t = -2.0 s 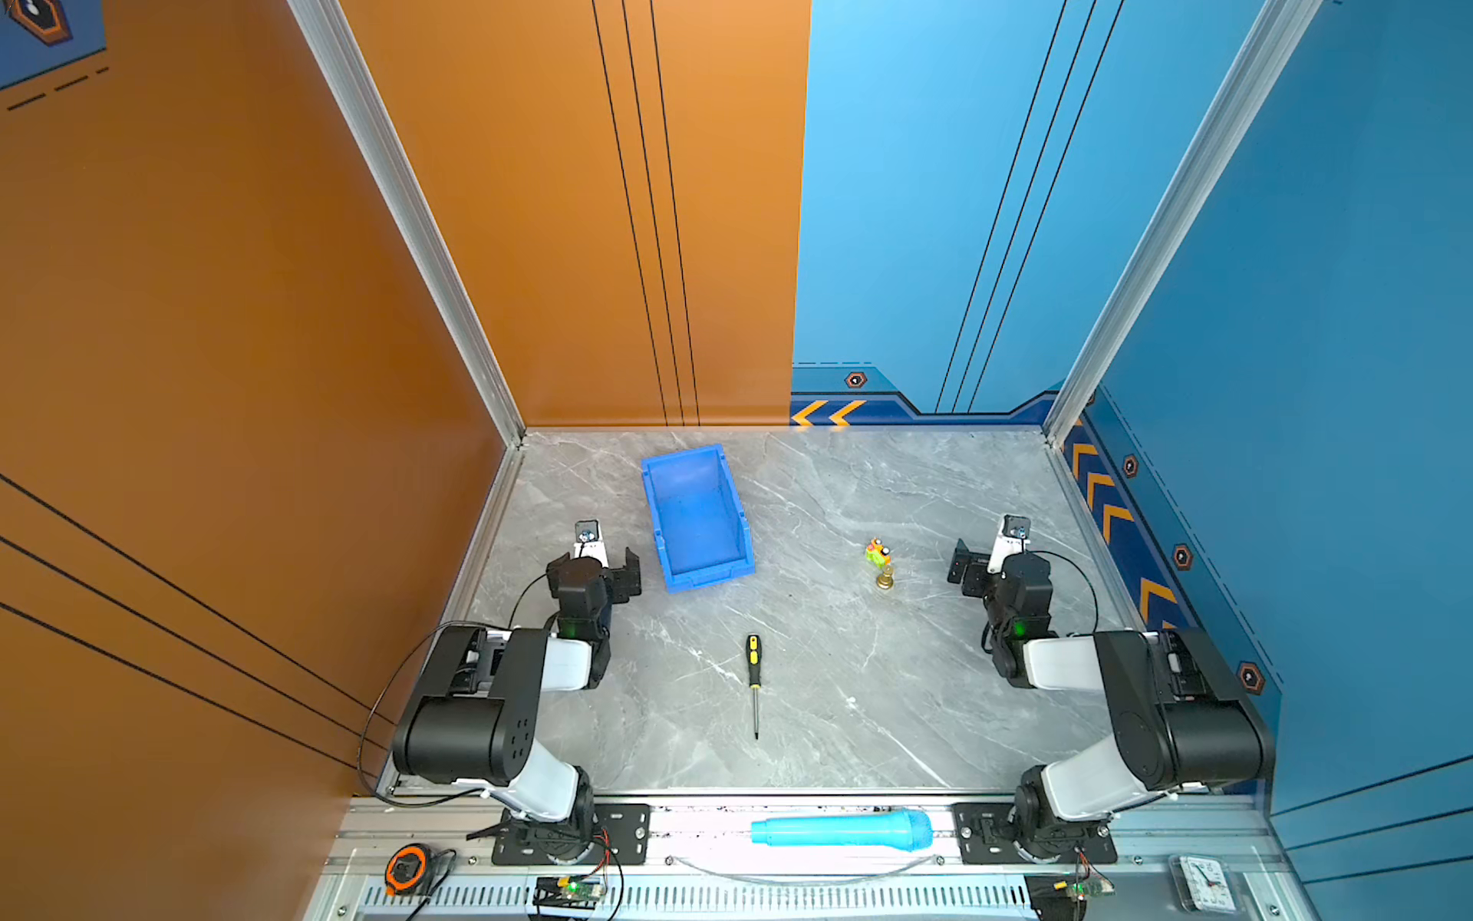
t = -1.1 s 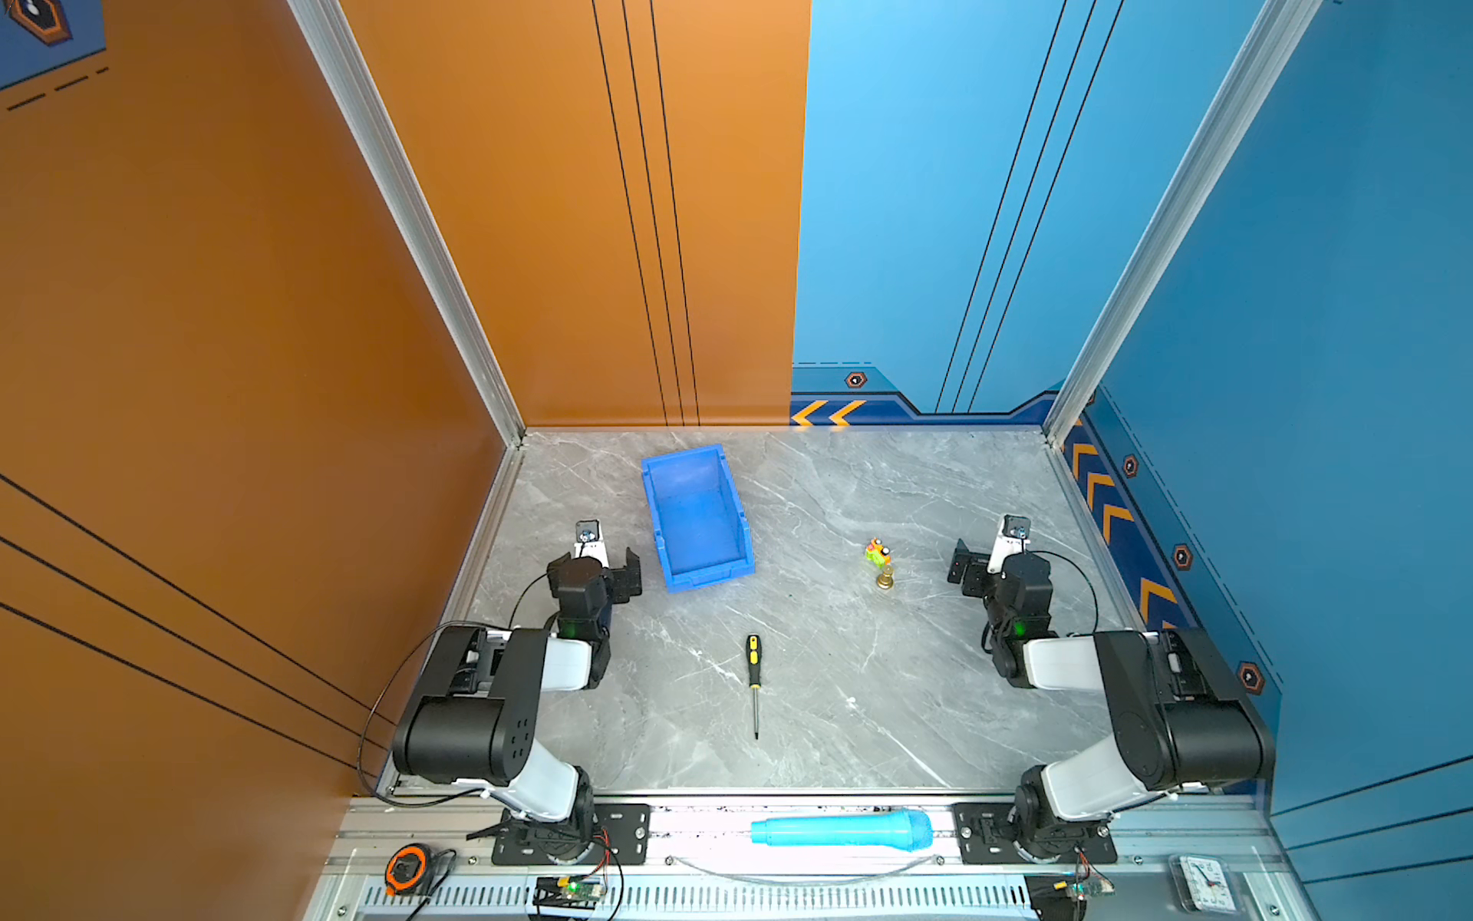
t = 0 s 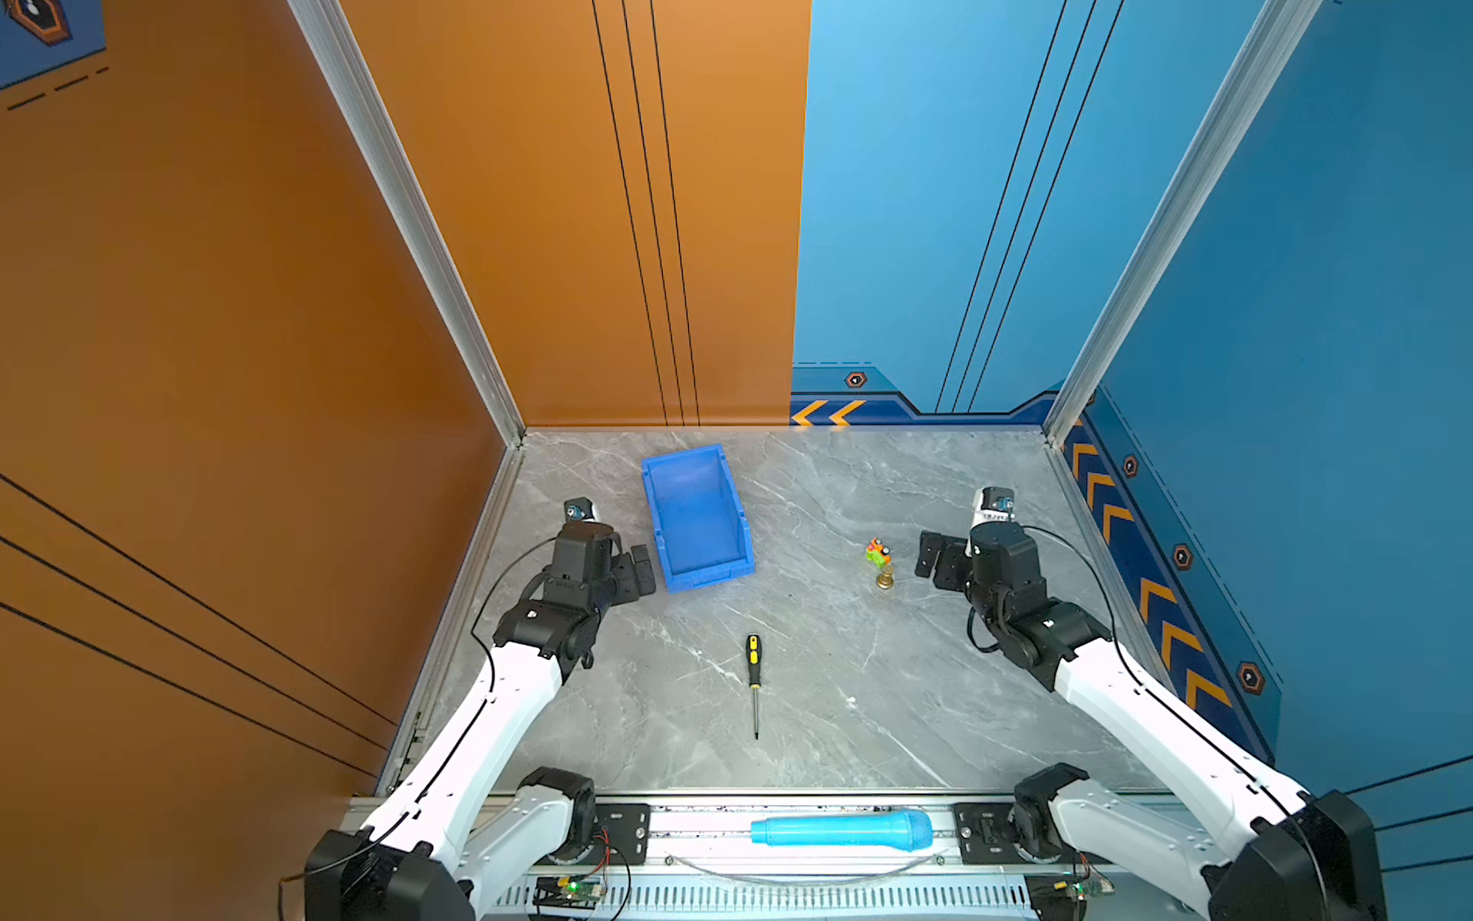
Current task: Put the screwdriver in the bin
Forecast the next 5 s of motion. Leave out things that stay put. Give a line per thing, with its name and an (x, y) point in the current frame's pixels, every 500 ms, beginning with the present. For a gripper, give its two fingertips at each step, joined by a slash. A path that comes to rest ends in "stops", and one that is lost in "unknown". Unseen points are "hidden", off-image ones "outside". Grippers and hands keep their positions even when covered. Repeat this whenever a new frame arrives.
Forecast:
black and yellow screwdriver: (755, 679) (755, 679) (755, 679) (755, 679) (757, 679) (739, 619) (713, 531) (705, 506) (709, 511) stops
robot's left gripper: (582, 571)/(643, 558) (671, 636)/(731, 634) (731, 642)/(778, 641) (741, 648)/(775, 647) (748, 652)/(762, 651) (735, 597)/(750, 595) (691, 497)/(705, 493) (693, 487)/(706, 484) (694, 501)/(707, 497) stops
robot's right gripper: (924, 535)/(985, 545) (873, 580)/(931, 576) (855, 611)/(908, 598) (851, 648)/(893, 619) (835, 675)/(869, 634) (834, 666)/(871, 627) (807, 621)/(849, 584) (790, 602)/(832, 567) stops

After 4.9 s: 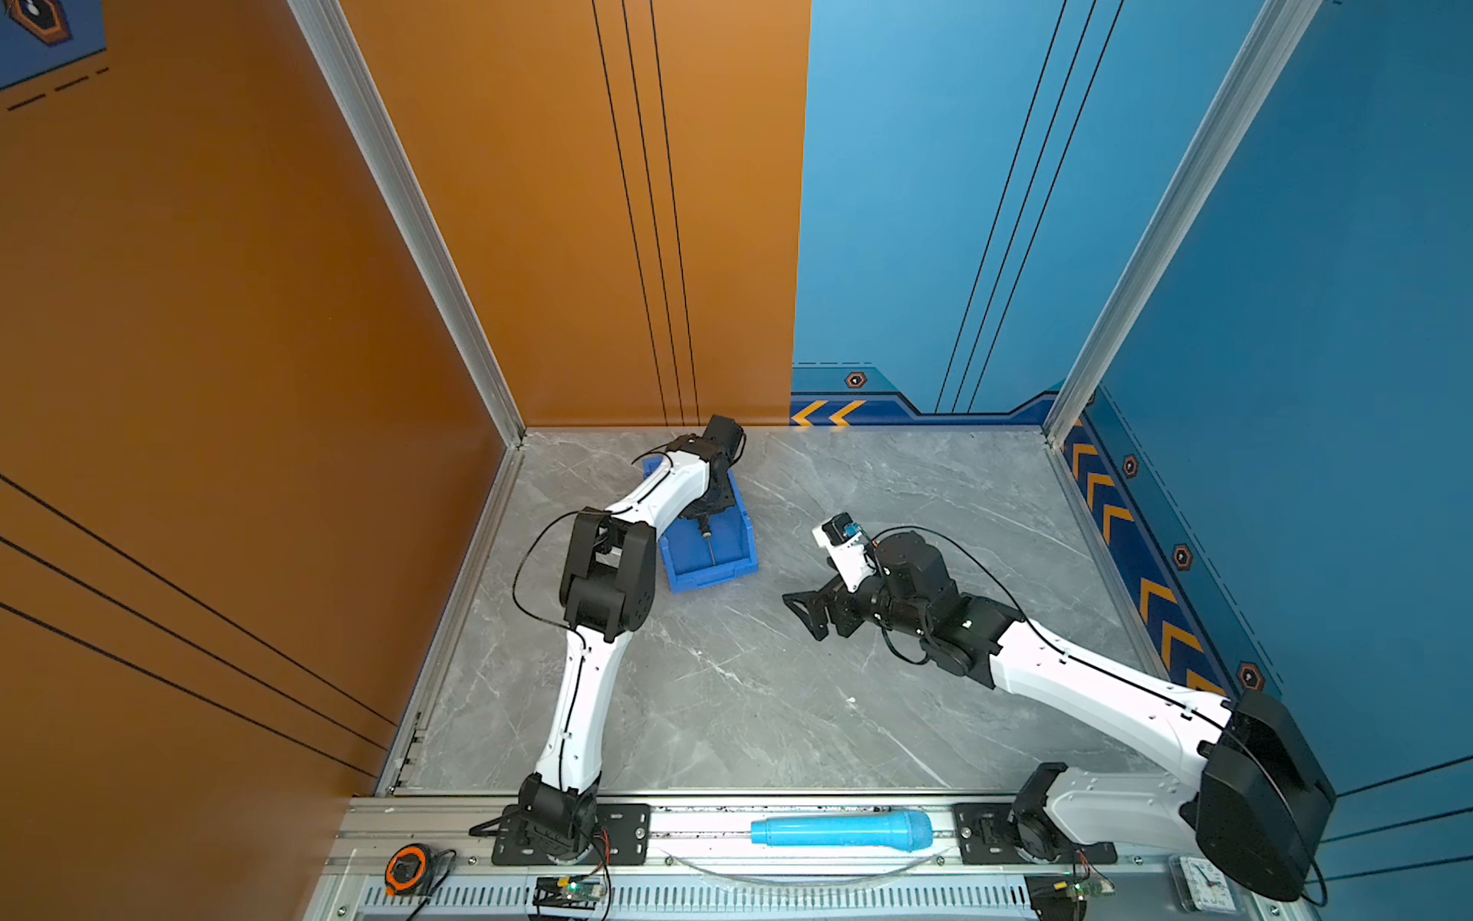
robot's left gripper: (695, 509)/(708, 506) (689, 506)/(713, 500) (670, 478)/(726, 470) (654, 522)/(717, 522) (605, 564)/(666, 560) (568, 577)/(631, 571) (556, 597)/(617, 592) (555, 585)/(613, 577) (550, 570)/(608, 559) (561, 565)/(616, 557) (566, 557)/(622, 550)
robot's right gripper: (785, 598)/(828, 563) (789, 591)/(833, 556) (809, 584)/(858, 551) (839, 570)/(893, 545) (903, 549)/(965, 548) (935, 550)/(998, 557) (946, 552)/(1008, 559) (958, 562)/(1018, 570) (968, 542)/(1027, 553) stops

